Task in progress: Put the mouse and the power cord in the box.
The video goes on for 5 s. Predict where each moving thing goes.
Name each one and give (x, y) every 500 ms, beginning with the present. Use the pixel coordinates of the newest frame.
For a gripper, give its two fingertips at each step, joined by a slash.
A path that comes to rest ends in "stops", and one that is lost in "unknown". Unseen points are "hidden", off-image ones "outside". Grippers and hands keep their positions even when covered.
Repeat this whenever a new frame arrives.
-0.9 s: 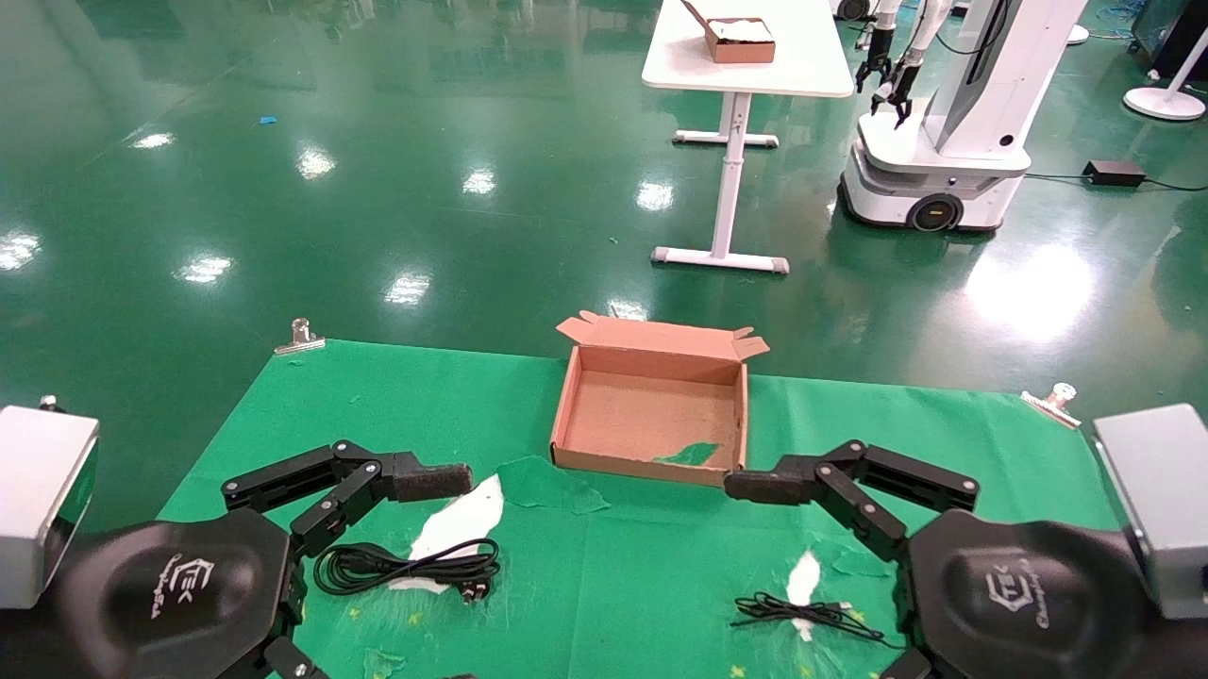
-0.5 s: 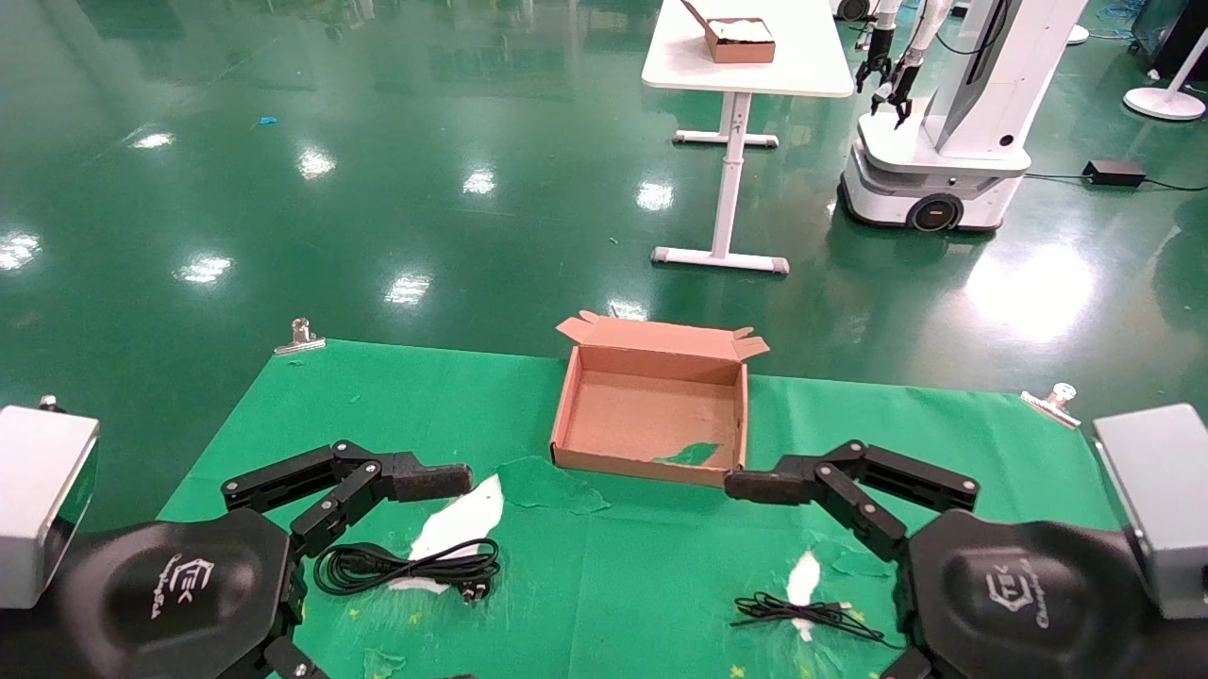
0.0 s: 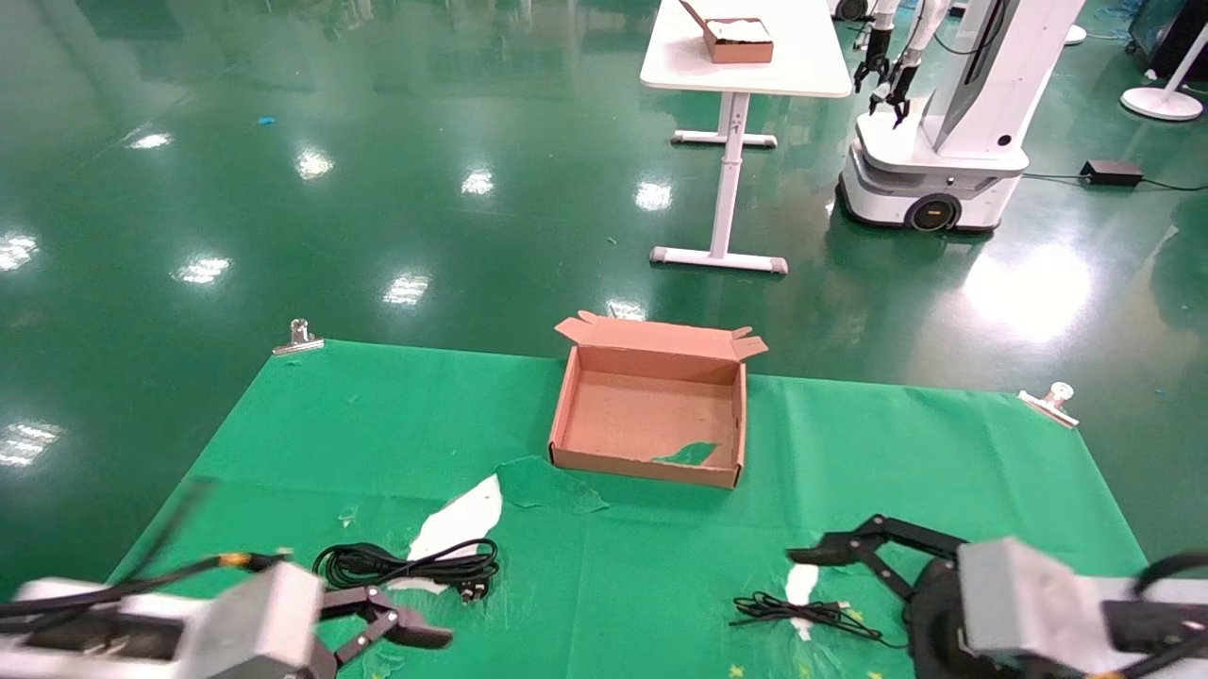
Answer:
black bundled power cord: (406, 570) (406, 570) (406, 570) (406, 570) (406, 570) (406, 570) (407, 565) (409, 549) (468, 492) (541, 425) (611, 391)
black wired mouse: (936, 605) (936, 605) (936, 605) (936, 605) (936, 605) (936, 605) (936, 605) (936, 605) (947, 582) (961, 553) (957, 526)
robot's left gripper: outside/(457, 637) outside/(428, 605) (428, 609)/(433, 531) (407, 581)/(410, 512) (406, 579)/(409, 510) (405, 578)/(408, 510) (407, 574)/(410, 515) (411, 562)/(412, 529) (415, 548)/(415, 536) (500, 455)/(500, 446) (624, 383)/(626, 373)
robot's right gripper: (786, 677)/(793, 553) (818, 661)/(821, 550) (840, 648)/(844, 539) (869, 665)/(868, 563) (837, 639)/(843, 558) (809, 622)/(819, 549) (809, 619)/(818, 551) (807, 608)/(813, 562) (806, 589)/(809, 572) (857, 472)/(859, 466) (945, 403)/(947, 398)

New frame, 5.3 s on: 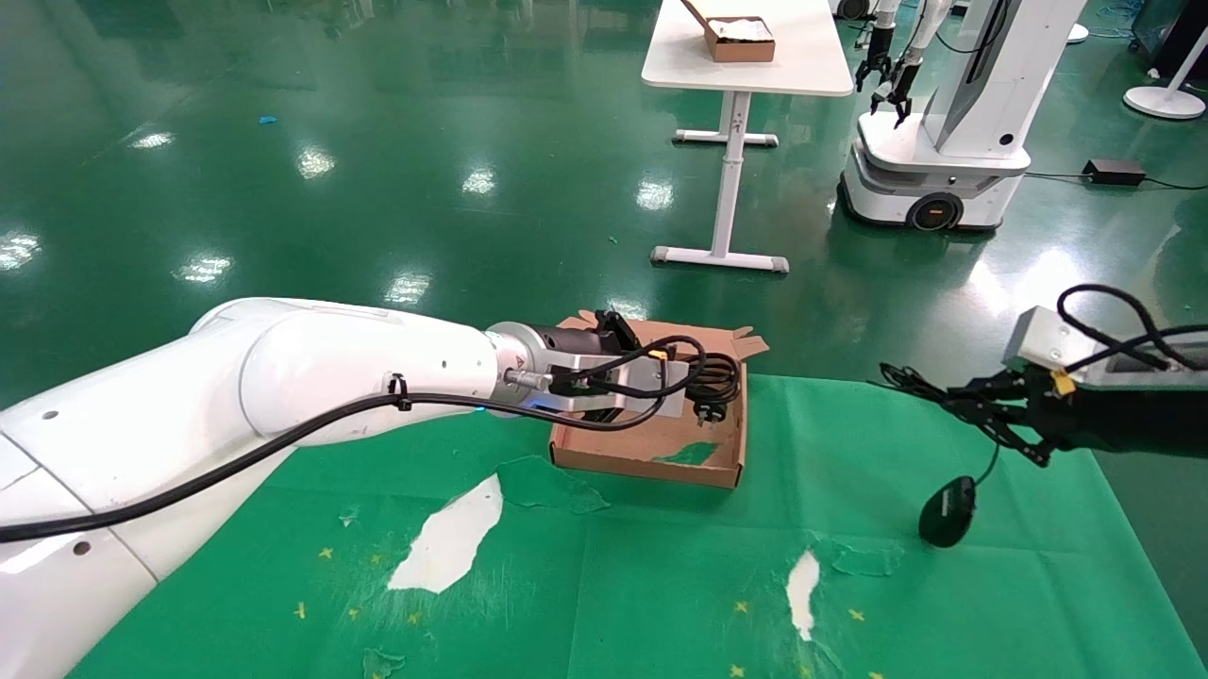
black bundled power cord: (651, 385) (627, 430) stops
black wired mouse: (948, 511) (870, 409) (706, 380) (664, 403) (680, 407) stops
robot's left gripper: (636, 378)/(639, 368) (594, 378)/(596, 357) (456, 417)/(457, 371) (440, 439)/(440, 370) (439, 440)/(440, 368) (441, 440)/(441, 367) (453, 464)/(451, 392) (509, 557)/(498, 479) (552, 613)/(535, 523) (544, 638)/(528, 522) (459, 673)/(457, 507)
robot's right gripper: (946, 382)/(948, 377) (852, 288)/(854, 283) (682, 267)/(684, 262) (651, 319)/(652, 313) (653, 325)/(655, 313) (648, 345)/(661, 309) (651, 373)/(683, 314) (669, 409)/(709, 333) (702, 510)/(731, 399) (736, 648)/(746, 486) (737, 652)/(747, 488)

